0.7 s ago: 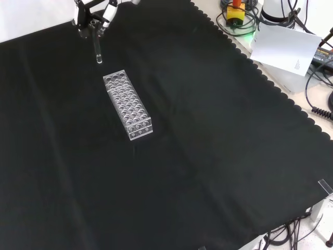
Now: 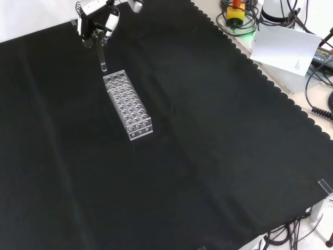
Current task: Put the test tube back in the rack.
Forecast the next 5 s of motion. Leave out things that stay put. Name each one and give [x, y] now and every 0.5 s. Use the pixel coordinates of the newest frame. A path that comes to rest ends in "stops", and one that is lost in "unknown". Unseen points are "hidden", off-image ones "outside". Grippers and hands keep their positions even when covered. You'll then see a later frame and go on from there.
clear test tube: [100, 52] [101, 56] [102, 60] [104, 64] [104, 65] [105, 66] [105, 67] [105, 68] [106, 69] [107, 74] [110, 79]
robot's hand: [96, 41] [97, 47] [97, 49] [98, 55] [99, 55] [100, 56] [100, 58] [100, 59] [101, 60] [103, 68] [104, 70]

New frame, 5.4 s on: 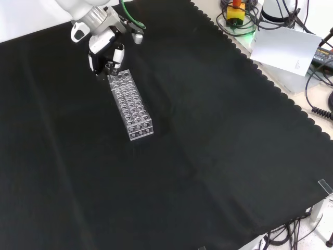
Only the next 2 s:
robot's hand: [109, 74] [115, 78] [117, 79] [108, 79] [101, 61]

